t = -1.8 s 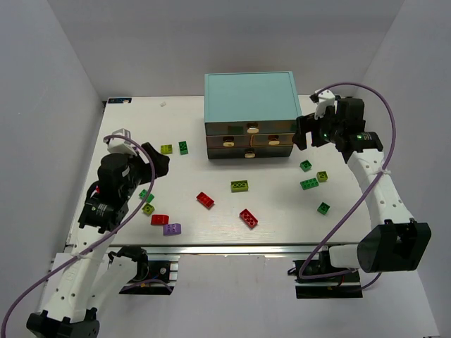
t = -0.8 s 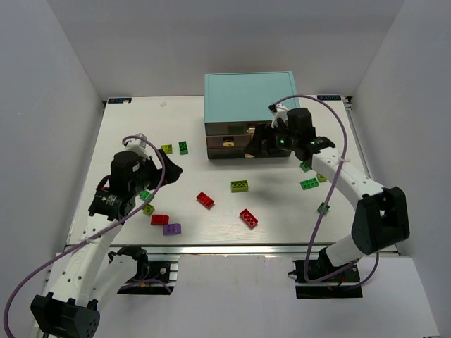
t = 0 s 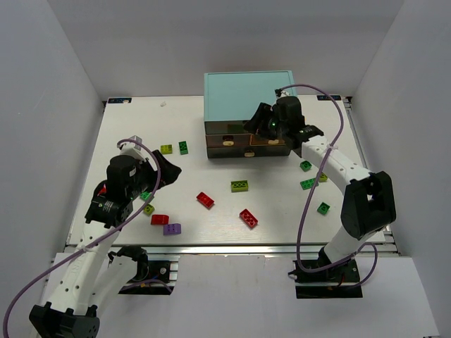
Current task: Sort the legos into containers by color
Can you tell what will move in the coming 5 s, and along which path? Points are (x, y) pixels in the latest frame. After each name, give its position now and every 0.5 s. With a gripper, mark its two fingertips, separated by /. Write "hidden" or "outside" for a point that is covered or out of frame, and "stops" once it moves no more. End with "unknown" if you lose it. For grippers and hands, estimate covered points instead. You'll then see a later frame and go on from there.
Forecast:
wide transparent drawer: (252, 127) (253, 133) (255, 139) stops
medium green brick: (147, 196) (147, 196) (147, 196) (147, 196) (147, 196) (147, 196) (148, 195) (160, 152) (211, 115) (224, 132) (229, 141)
robot's left gripper: (161, 175)/(179, 169) (162, 174)/(181, 167) (167, 171)/(185, 163) (156, 179)/(175, 167) (144, 195)/(161, 181) (139, 197)/(154, 185) (142, 199)/(151, 191) (152, 159)/(158, 154) (210, 113)/(216, 112) (227, 123)/(233, 124) (224, 107)/(237, 109)
robot's right gripper: (245, 127)/(256, 130) (247, 131)/(255, 133) (250, 145)/(258, 147) (241, 152)/(257, 155) (232, 165)/(244, 166) (221, 169)/(231, 160) (230, 174)/(237, 162) (248, 147)/(248, 147) (273, 135)/(273, 135) (292, 130)/(292, 130) (293, 149)/(306, 141)

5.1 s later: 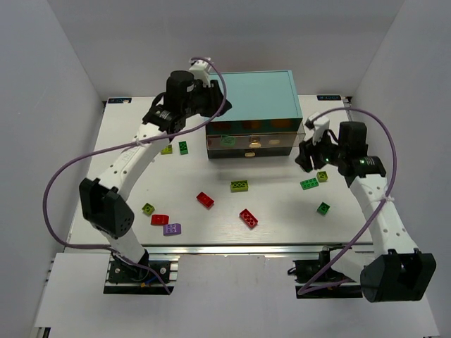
long green brick: (309, 184) (309, 184) (309, 184) (309, 184) (309, 184) (309, 187) (299, 186) (277, 148) (259, 116) (257, 117) (259, 138)
robot's left gripper: (224, 104)/(231, 105) (184, 129)/(203, 128) (173, 152)/(193, 149) (172, 155)/(192, 151) (174, 156)/(193, 152) (173, 156)/(193, 152) (173, 163)/(192, 159) (173, 163)/(192, 159) (173, 163)/(191, 158) (172, 160)/(191, 155) (176, 160)/(195, 155)
robot's right gripper: (296, 159)/(307, 151) (305, 200)/(307, 181) (315, 185)/(312, 168) (316, 186)/(310, 170) (313, 187)/(308, 173) (314, 189)/(310, 183) (303, 191)/(299, 184) (279, 177)/(276, 168) (258, 118)/(261, 109) (259, 121)/(262, 112) (259, 129)/(264, 114)

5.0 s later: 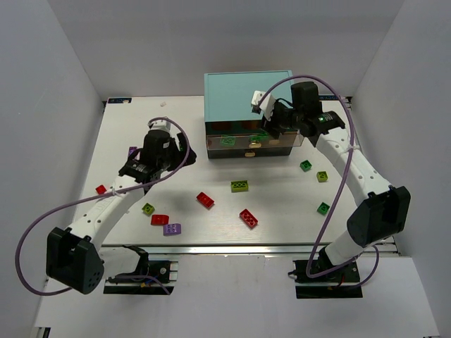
medium green brick: hidden hidden (183, 148) (184, 143) hidden (209, 116) (220, 124) (224, 129) stops
robot's left gripper: (176, 160)/(194, 155) (178, 156)/(189, 154) (177, 146)/(192, 143) (180, 147)/(186, 146) (181, 119)/(189, 118) (207, 112)/(214, 112) (222, 119)/(228, 120) (220, 122)/(231, 123) (204, 103)/(214, 104) (191, 124)/(206, 124) (185, 131)/(201, 129)
robot's right gripper: (259, 129)/(264, 114) (270, 106)/(274, 103) (264, 118)/(280, 100) (270, 118)/(286, 102) (283, 111)/(283, 111) (284, 116)/(285, 115) (285, 119)/(287, 117) (281, 127)/(293, 115) (315, 135)/(325, 131) (308, 168)/(324, 162) (304, 171)/(320, 166)

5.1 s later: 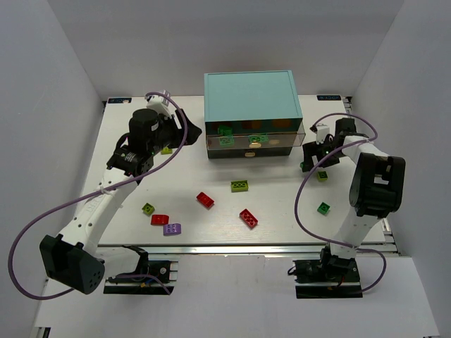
small square green brick: (306, 165) hidden hidden (299, 109) (274, 132) (276, 135) stops
small square green brick: (323, 208) (323, 208) (323, 208) (323, 208) (323, 208) (323, 208) (323, 208) hidden hidden (300, 158) (281, 137)
robot's left gripper: (185, 132)/(201, 130) (182, 135)/(198, 133) (179, 136)/(195, 133) (180, 139)/(196, 137) (180, 141)/(196, 140) (187, 142)/(190, 142) (182, 148)/(194, 146) (183, 148)/(198, 147) stops
robot's right gripper: (303, 170)/(319, 165) (301, 167)/(312, 163) (314, 154)/(321, 152) (285, 111)/(290, 104) (269, 127)/(275, 115) (286, 116)/(286, 116) (303, 179)/(308, 165) (316, 216)/(324, 199) (319, 214)/(326, 202) (305, 183)/(305, 175) (268, 123)/(273, 118)

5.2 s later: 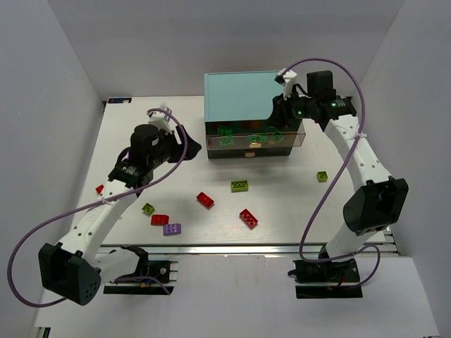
wide transparent drawer: (255, 139) (255, 139) (255, 139) (254, 135) (252, 126) (251, 125) stops
medium green brick: (226, 141) (226, 141) (226, 140) (226, 137) (226, 128) hidden hidden hidden hidden hidden hidden
robot's left gripper: (185, 147)/(201, 146) (183, 147)/(198, 145) (179, 150)/(194, 147) (176, 157)/(191, 153) (189, 155)/(202, 152) (215, 156)/(225, 150) (228, 147)/(237, 141) (231, 143)/(233, 142) (224, 143)/(230, 137) (231, 140)/(237, 134) (225, 144)/(232, 137)
robot's right gripper: (267, 122)/(273, 117) (267, 121)/(273, 117) (258, 143)/(258, 143) (263, 141)/(263, 141) (259, 134)/(259, 134) (262, 140)/(272, 126) (274, 139)/(285, 130) (279, 141)/(289, 133) (280, 147)/(292, 137) stops

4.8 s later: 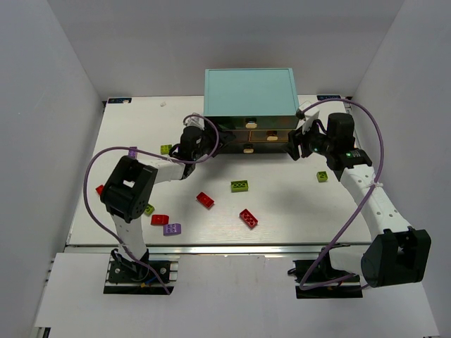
small transparent drawer: (227, 137) (226, 135) (226, 134) (222, 145) stops
small square lime brick: (322, 176) (322, 176) (322, 176) (322, 176) (322, 176) (322, 176) (322, 176) hidden (254, 140) hidden (228, 145)
robot's left gripper: (227, 144)/(234, 136) (225, 139)/(232, 132) (225, 138)/(229, 133) (220, 152)/(224, 147) (218, 160)/(225, 152) (206, 162)/(215, 153) (173, 172)/(189, 163) (162, 184)/(179, 174) (157, 191)/(174, 177) (150, 204)/(167, 188) (149, 211)/(165, 194)
robot's right gripper: (283, 146)/(294, 137) (283, 146)/(295, 137) (284, 147)/(296, 138) (283, 153)/(300, 141) (295, 157)/(309, 152) (305, 166)/(324, 163) (311, 176)/(329, 174) (314, 176)/(321, 174) (264, 152)/(267, 144) (226, 133)/(232, 127) (224, 140)/(233, 132)

